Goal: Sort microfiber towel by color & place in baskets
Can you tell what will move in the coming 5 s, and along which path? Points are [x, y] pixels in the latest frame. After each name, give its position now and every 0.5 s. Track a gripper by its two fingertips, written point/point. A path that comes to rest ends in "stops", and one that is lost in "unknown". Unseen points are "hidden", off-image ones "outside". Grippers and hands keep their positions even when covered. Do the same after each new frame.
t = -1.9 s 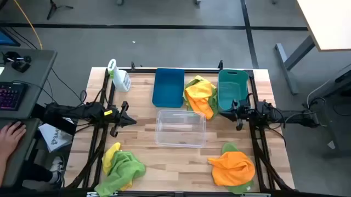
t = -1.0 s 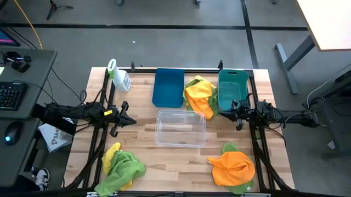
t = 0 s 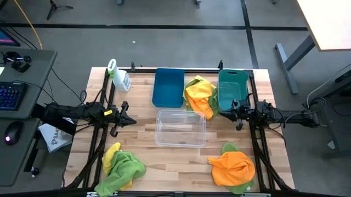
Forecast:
robot's left gripper: [136, 123]/[136, 123] [136, 123]/[136, 123] [136, 123]/[136, 123] [136, 123]/[136, 123] [136, 123]/[136, 123] [136, 122]/[136, 123] [136, 122]/[136, 122] [131, 116]/[131, 116] [130, 121]/[129, 123] [145, 158]/[140, 165] [130, 163]/[128, 171]

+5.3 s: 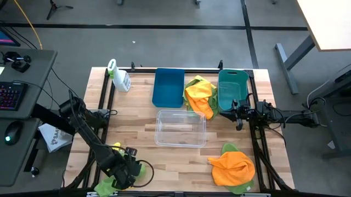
green towel: [121, 172] [120, 173] [120, 175] [145, 153] [169, 132] [184, 127] [184, 130] [182, 127] [182, 128] [181, 133] [180, 133]
robot's left gripper: [133, 166]/[130, 174] [134, 166]/[132, 174] [134, 165]/[134, 165] [147, 139]/[147, 139] [169, 114]/[169, 114] [185, 118]/[185, 118] [183, 117]/[183, 117] [178, 108]/[178, 108] [184, 124]/[184, 124] [178, 125]/[177, 130] [165, 131]/[164, 140]

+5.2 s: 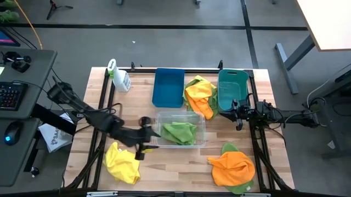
orange towel: [233, 169] [233, 169] [233, 169] [233, 169] [233, 169] [233, 169] [233, 169] [232, 169] [227, 164] [218, 109] [224, 83]
robot's left gripper: [160, 137]/[159, 146] [154, 136]/[153, 145] [157, 118]/[159, 127] [158, 116]/[159, 124] [156, 124]/[157, 133] [154, 135]/[154, 145] stops
robot's right gripper: [220, 113]/[220, 113] [222, 105]/[222, 105] [230, 110]/[230, 110] [214, 120]/[214, 119] [242, 152]/[245, 149] [246, 169]/[249, 165] [244, 165]/[248, 163] [246, 168]/[249, 165] [238, 157]/[238, 157] [219, 100]/[219, 100] [238, 69]/[238, 69]

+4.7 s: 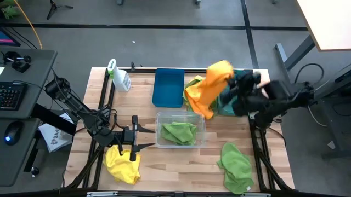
orange towel: [214, 82] [230, 84] [232, 99] [231, 98] stops
green towel: [236, 169] [236, 169] [236, 169] [236, 169] [236, 169] [236, 169] [236, 168] [235, 165] [231, 161] [215, 148] [193, 124]
robot's right gripper: [226, 78]/[227, 78] [239, 76]/[239, 76] [242, 92]/[242, 92] [237, 92]/[240, 91] [215, 99]/[222, 94] [219, 137]/[225, 131] [237, 176]/[243, 170] [235, 175]/[242, 169] [236, 165]/[236, 164] [213, 146]/[213, 146] [194, 118]/[194, 118]

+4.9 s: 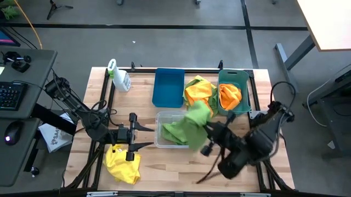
green towel: [195, 125] [187, 121] [183, 120] [179, 126] [180, 129] stops
yellow towel: [122, 164] [122, 164] [122, 164] [122, 164] [122, 164] [122, 164] [122, 164] [123, 164] [127, 161] [134, 160] [150, 134]
robot's left gripper: [154, 132]/[154, 143] [154, 132]/[154, 143] [155, 130]/[154, 141] [155, 129]/[155, 140] [155, 129]/[155, 140] [151, 155]/[149, 164] [123, 166]/[123, 174] [120, 155]/[119, 162] [122, 153]/[123, 161] [128, 153]/[128, 153] [145, 120]/[145, 120]
robot's right gripper: [199, 120]/[199, 120] [185, 116]/[185, 116] [182, 128]/[182, 128] [181, 141]/[184, 134] [189, 129]/[194, 121] [197, 127]/[203, 119] [199, 129]/[204, 121] [200, 129]/[205, 121] [201, 129]/[206, 121] [205, 130]/[211, 122] [206, 127]/[212, 119]

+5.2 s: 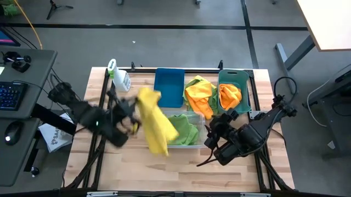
yellow towel: [156, 121] [166, 71] [168, 68] [174, 75] [172, 81] [165, 82] [169, 88] [168, 92] stops
robot's left gripper: [141, 95]/[141, 95] [159, 63]/[159, 63] [169, 56]/[169, 56] [173, 57]/[173, 57] [167, 69]/[167, 69] [157, 63]/[157, 63] [165, 80]/[165, 80] [163, 87]/[164, 88] [158, 86]/[160, 94] [159, 83]/[162, 91] [152, 95]/[153, 103]
robot's right gripper: [205, 125]/[212, 116] [203, 117]/[210, 109] [203, 116]/[210, 108] [203, 112]/[210, 104] [203, 115]/[210, 107] [204, 117]/[210, 109] [202, 110]/[210, 102] [201, 110]/[209, 103] [202, 108]/[209, 101] [204, 95]/[211, 88] [204, 93]/[211, 87]

